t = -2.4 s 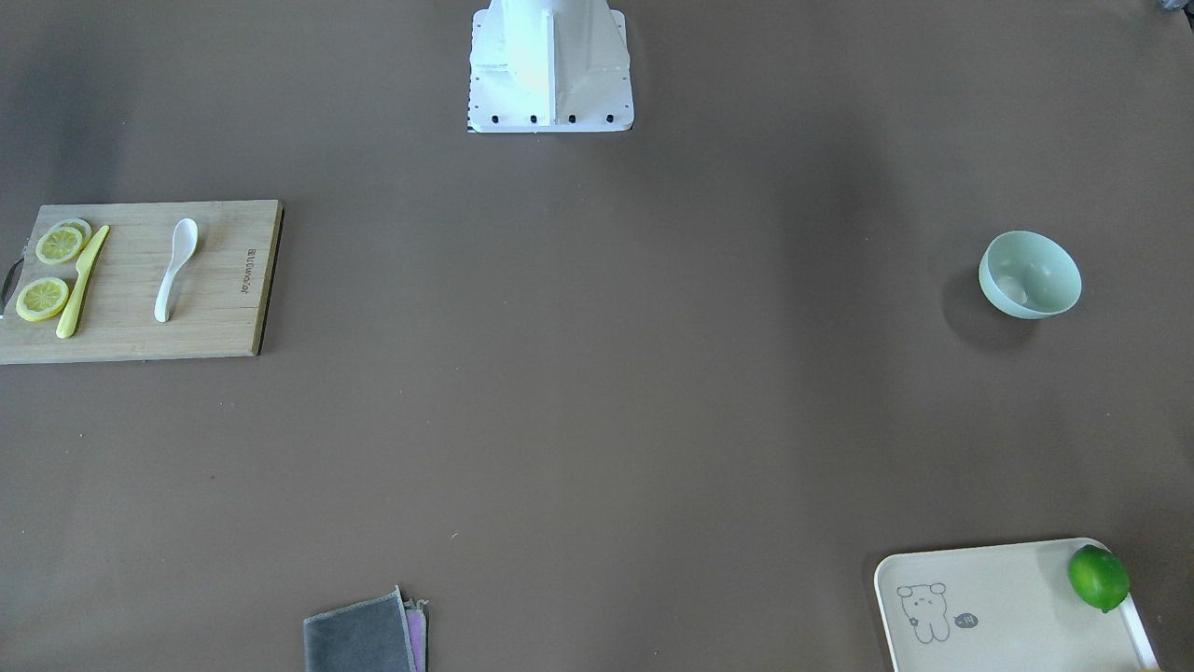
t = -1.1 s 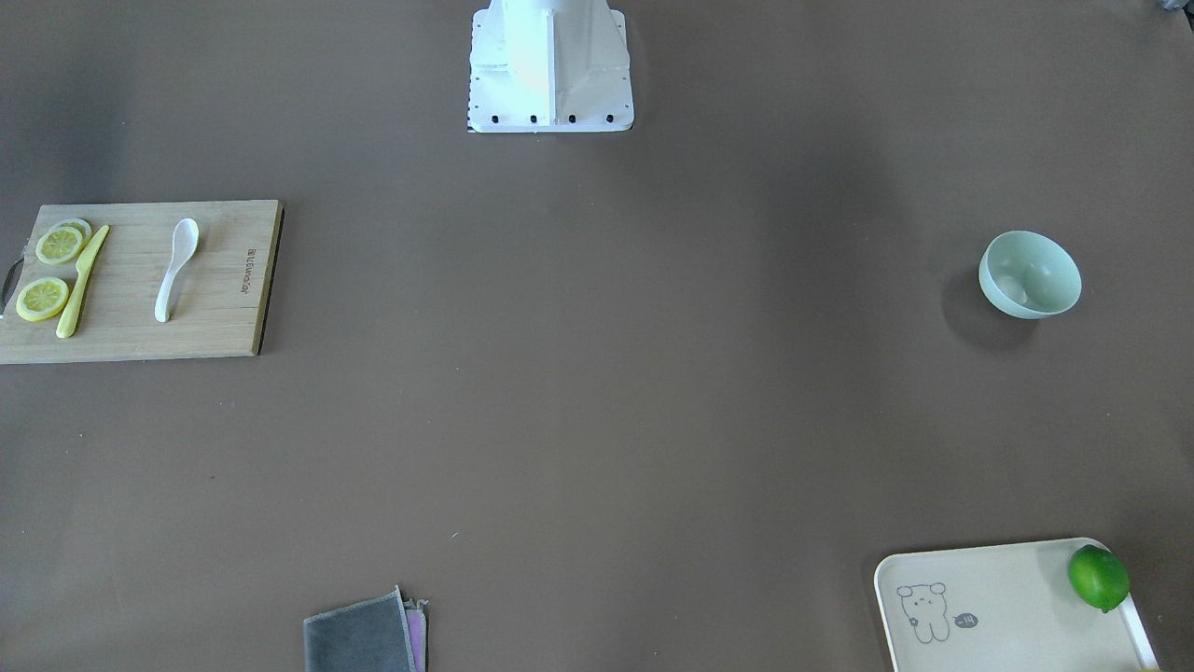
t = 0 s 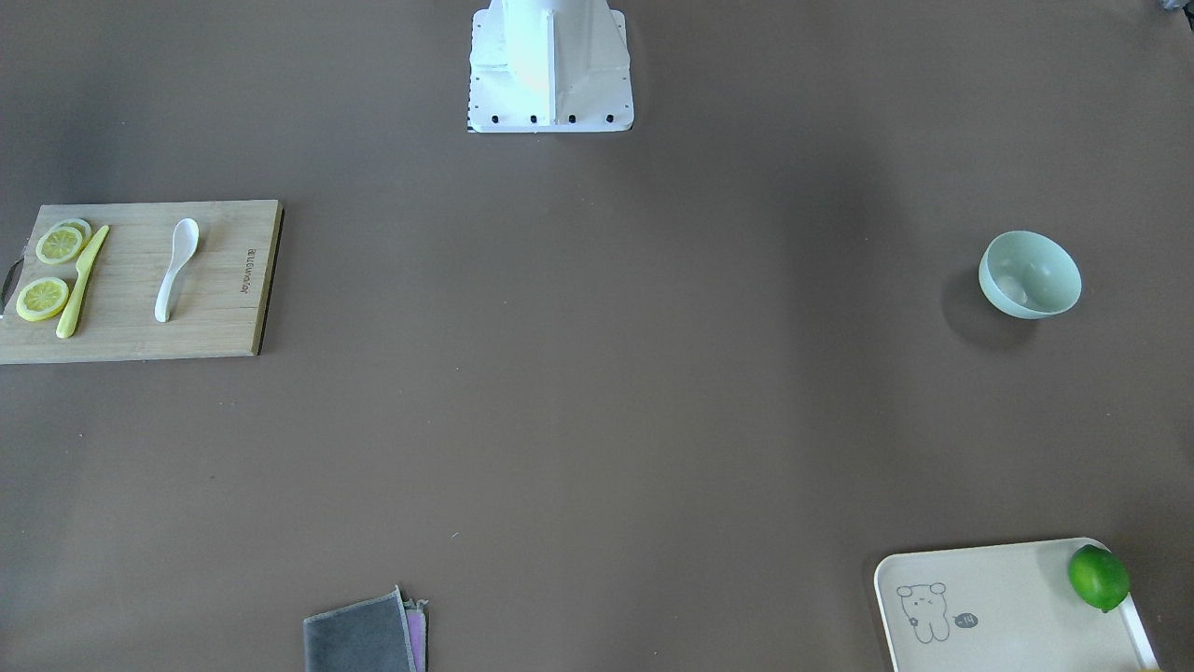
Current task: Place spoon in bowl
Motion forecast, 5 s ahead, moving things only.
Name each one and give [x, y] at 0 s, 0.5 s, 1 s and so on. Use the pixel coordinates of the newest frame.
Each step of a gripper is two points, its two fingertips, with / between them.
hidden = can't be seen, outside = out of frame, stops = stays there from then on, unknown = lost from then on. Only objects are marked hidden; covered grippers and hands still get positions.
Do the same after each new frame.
pale green bowl: [1030, 274] [1030, 274] [1030, 274] [1028, 272] [1025, 268] [931, 283] [821, 302] [711, 321] [579, 309] [537, 302] [537, 302]
robot's left gripper: outside outside/[1139, 274] [1140, 287]/[1086, 265] [1101, 286]/[1062, 268] [1079, 284]/[1060, 275] [1024, 294]/[1022, 293] [882, 321]/[880, 320] [694, 341]/[691, 340] [598, 319]/[595, 319] [604, 305]/[574, 297] [808, 310]/[740, 292]
robot's right gripper: outside outside outside outside outside outside outside outside outside outside [18, 235]/outside

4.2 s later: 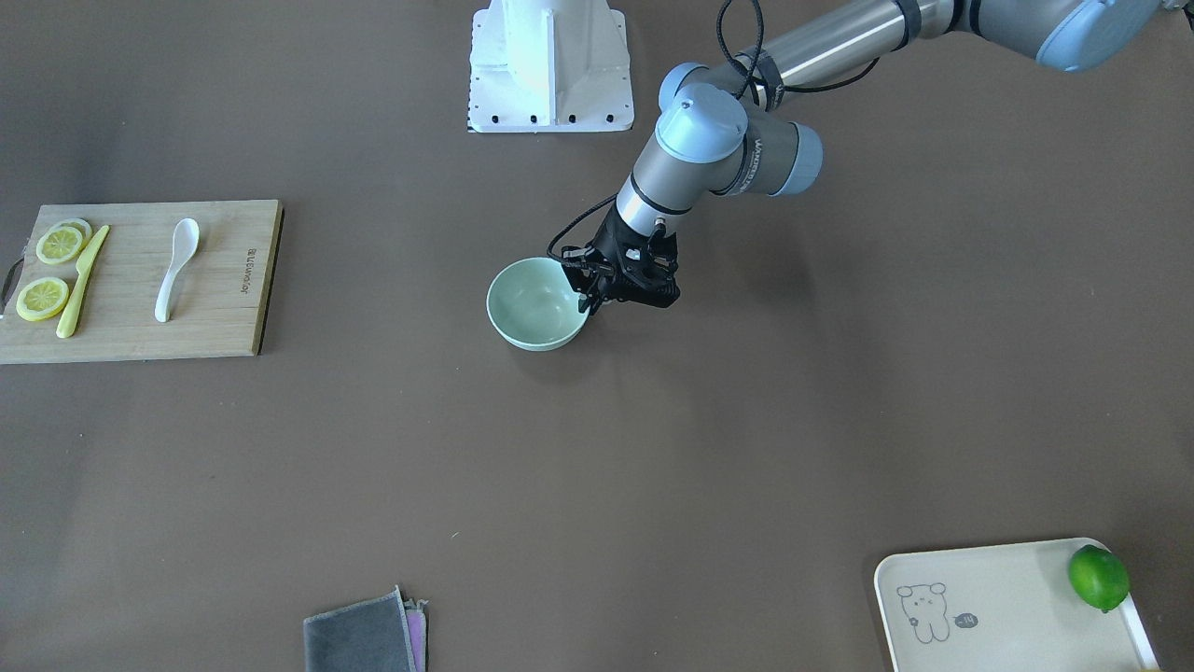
white spoon: [177, 265] [177, 265] [177, 265] [177, 265] [177, 265] [175, 266] [199, 272] [259, 282] [373, 291] [486, 299] [535, 310]
robot's left gripper: [589, 314]/[585, 313] [638, 303]/[594, 292] [920, 312]/[850, 292] [1154, 308]/[1078, 282] [1170, 306]/[1093, 279] stops
robot's right gripper: outside outside [47, 242]/outside [136, 266]/[70, 264] [187, 277]/[128, 274] [189, 281]/[157, 279] [187, 278]/[182, 277] [268, 293]/[264, 293] [435, 293]/[430, 292] [536, 300]/[531, 298] [554, 307]/[523, 298]

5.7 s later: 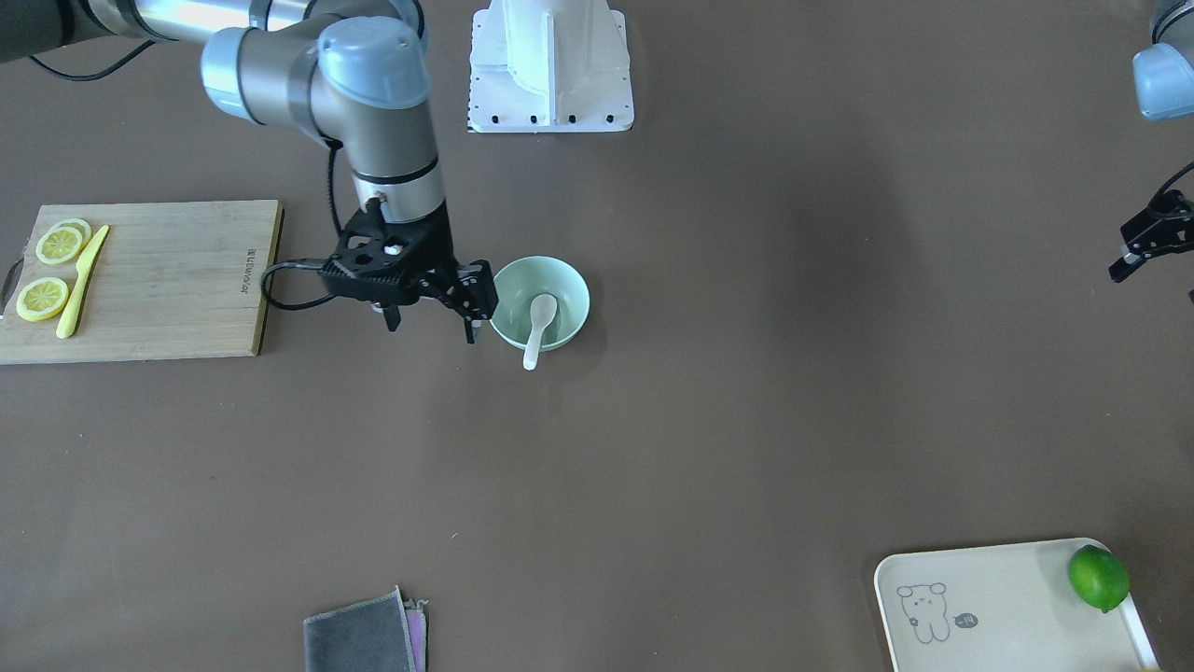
robot's left gripper: [1192, 301]/[1116, 278] outside outside outside outside stops
robot's right gripper: [475, 336]/[403, 325] [241, 347]/[154, 354] outside outside outside outside outside outside outside stops

